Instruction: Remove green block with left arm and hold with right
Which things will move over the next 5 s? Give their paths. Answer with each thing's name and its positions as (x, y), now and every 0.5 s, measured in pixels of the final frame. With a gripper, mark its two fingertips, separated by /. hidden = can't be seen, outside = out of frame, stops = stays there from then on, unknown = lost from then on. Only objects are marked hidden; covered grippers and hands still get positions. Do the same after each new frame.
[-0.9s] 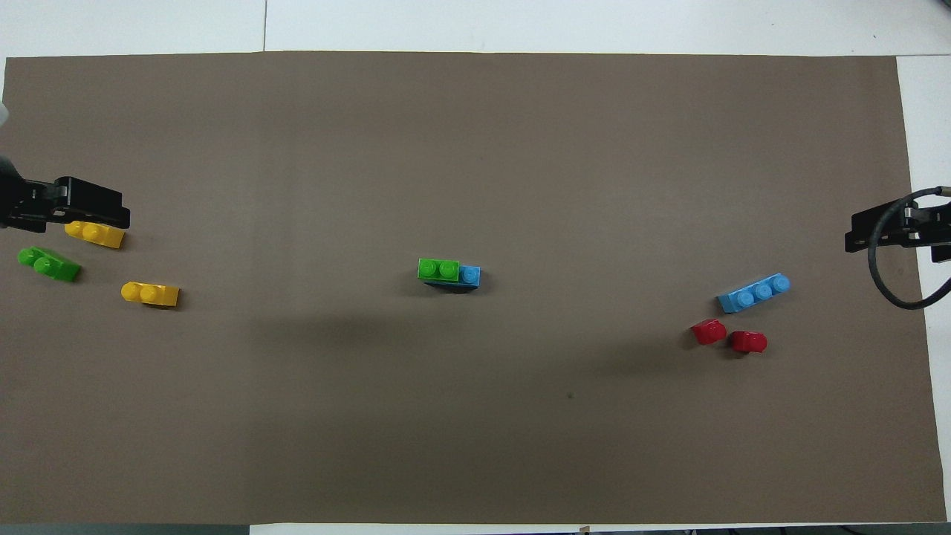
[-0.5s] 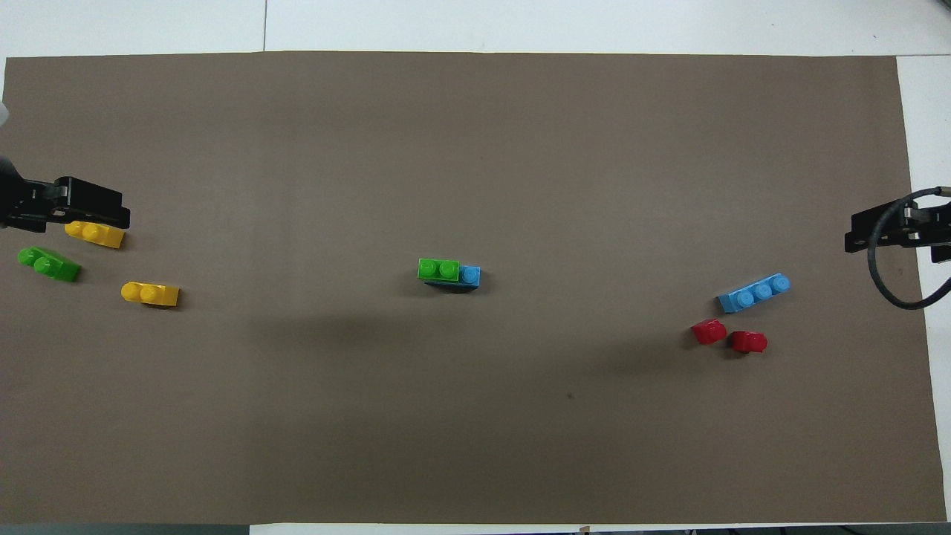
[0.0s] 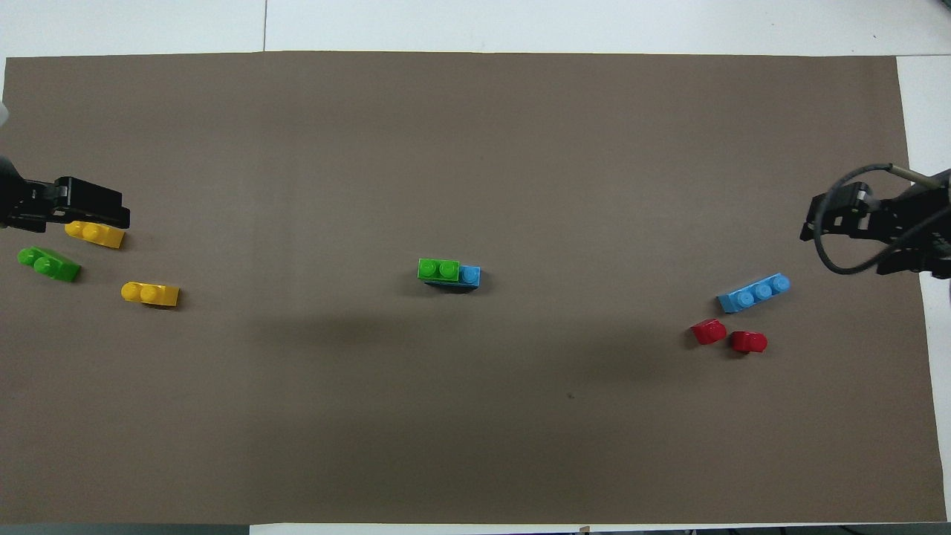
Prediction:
green block: (438, 270) (438, 270) (438, 270) (438, 270) (438, 270) (438, 270) (438, 270) (438, 272) (440, 272) (434, 262) (338, 232)
blue block: (452, 276) (452, 276) (452, 276) (452, 276) (452, 276) (452, 276) (452, 275) (452, 274) (452, 272) (452, 267) (488, 234)
robot's left gripper: (120, 217)/(39, 221) (141, 206)/(62, 219) (244, 212)/(180, 251) (338, 217)/(309, 278) (391, 223)/(386, 284) (405, 232)/(409, 288) (415, 237)/(420, 291) (420, 241)/(426, 294) (428, 260)/(429, 280) (426, 253)/(427, 273) (330, 217)/(330, 240)
robot's right gripper: (879, 263)/(806, 233) (704, 272)/(671, 211) (613, 269)/(599, 208) (541, 275)/(535, 217) (501, 288)/(496, 234) (474, 297)/(471, 245) (467, 288)/(465, 257) (466, 282)/(465, 263) (466, 282)/(465, 263) (467, 276)/(466, 257) (482, 255)/(482, 236)

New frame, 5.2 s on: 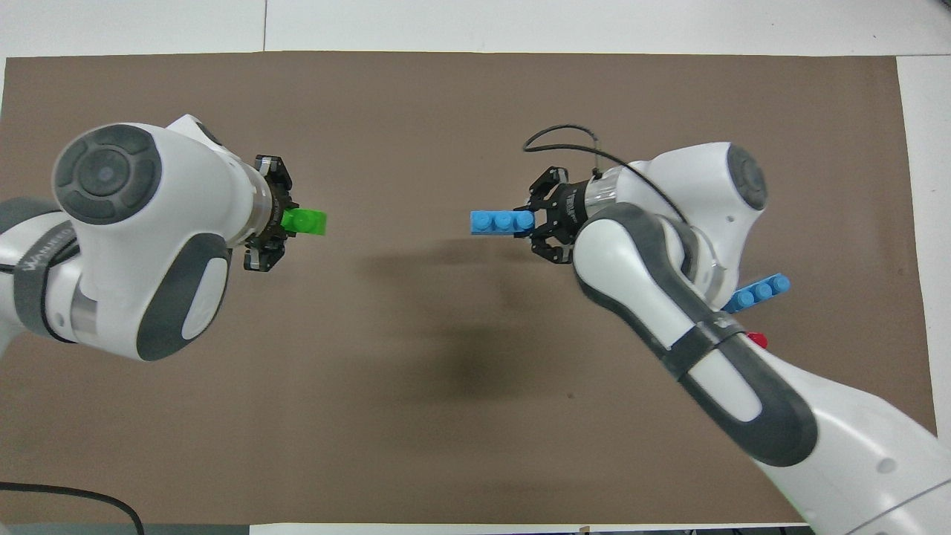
green block: (300, 221) (189, 219) (175, 215) stops
blue block: (502, 221) (683, 213) (708, 231) (706, 240) (699, 244) stops
robot's left gripper: (291, 207)/(289, 230) (180, 201)/(172, 222) (166, 198)/(157, 217) (177, 202)/(170, 219) (173, 199)/(166, 216) (172, 169)/(150, 216) (165, 155)/(127, 203) (139, 187)/(70, 216) (112, 247)/(28, 261) (112, 263)/(26, 271) (116, 265)/(34, 270)
robot's right gripper: (517, 234)/(516, 213) (701, 221)/(696, 200) (727, 247)/(723, 228) (715, 247)/(711, 228) (714, 255)/(705, 216) (736, 249)/(721, 194) (820, 258)/(775, 210) (879, 270)/(807, 250) (913, 253)/(833, 245) (912, 253)/(833, 244) (914, 258)/(834, 252)

